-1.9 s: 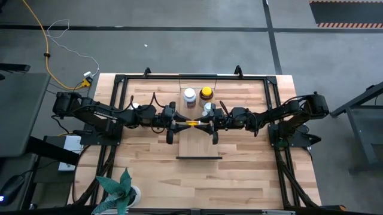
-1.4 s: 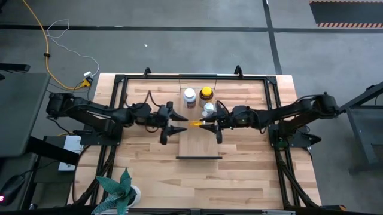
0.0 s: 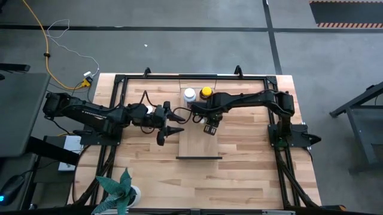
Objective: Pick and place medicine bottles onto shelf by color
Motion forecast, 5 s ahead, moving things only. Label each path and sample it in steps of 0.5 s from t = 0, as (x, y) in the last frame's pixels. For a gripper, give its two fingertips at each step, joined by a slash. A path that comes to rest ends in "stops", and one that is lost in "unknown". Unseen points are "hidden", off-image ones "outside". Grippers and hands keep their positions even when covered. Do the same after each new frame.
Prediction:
robot's left gripper: (185, 121)/(184, 129) (185, 121)/(184, 129) (185, 121)/(184, 129) (185, 121)/(184, 129) (184, 120)/(183, 129) (170, 114)/(170, 122) (167, 111)/(169, 118) (143, 110)/(148, 113) (139, 114)/(145, 117) (142, 114)/(148, 117) (143, 115)/(149, 118)
robot's right gripper: (214, 123)/(215, 119) (211, 123)/(213, 120) (209, 124)/(212, 119) (208, 121)/(210, 114) (219, 123)/(221, 116) (215, 120)/(216, 112) (215, 118)/(216, 111) stops

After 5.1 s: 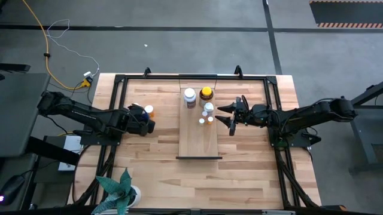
blue-lidded jar: (144, 119) (144, 119) (144, 119) (144, 119) (144, 119) (145, 119) (145, 119) (153, 119) (167, 118) (182, 118) (190, 115)
robot's left gripper: (143, 115)/(149, 118) (144, 113)/(150, 116) (145, 112)/(150, 115) (143, 110)/(152, 116) (140, 113)/(149, 117) (142, 115)/(151, 119) (142, 117)/(151, 120) (144, 117)/(151, 120) (156, 117)/(161, 121) (181, 113)/(184, 119) (191, 111)/(193, 117)

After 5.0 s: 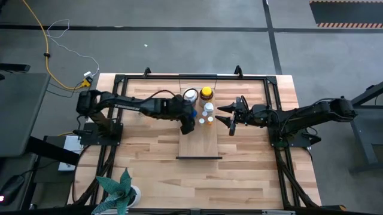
robot's left gripper: (191, 111)/(193, 117) (191, 111)/(193, 119) (187, 103)/(190, 113) (164, 104)/(169, 113) (148, 104)/(155, 111) (146, 103)/(153, 109) (145, 105)/(152, 112) (147, 105)/(152, 111) (150, 104)/(154, 109) stops

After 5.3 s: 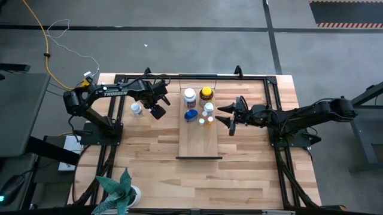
robot's left gripper: (151, 106)/(156, 111) (152, 104)/(158, 110) (148, 104)/(152, 108) (150, 108)/(150, 108) (149, 108)/(149, 108) (149, 109)/(149, 109) (151, 106)/(151, 106) (157, 103)/(157, 103) stops

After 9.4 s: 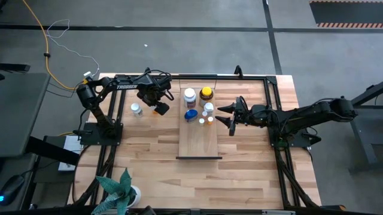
robot's left gripper: (152, 106)/(158, 111) (155, 102)/(162, 108) (152, 99)/(158, 105) (148, 107)/(148, 107) (155, 103)/(155, 103) (157, 103)/(157, 103) (158, 105)/(158, 105) (157, 105)/(157, 105) (162, 100)/(162, 100) stops

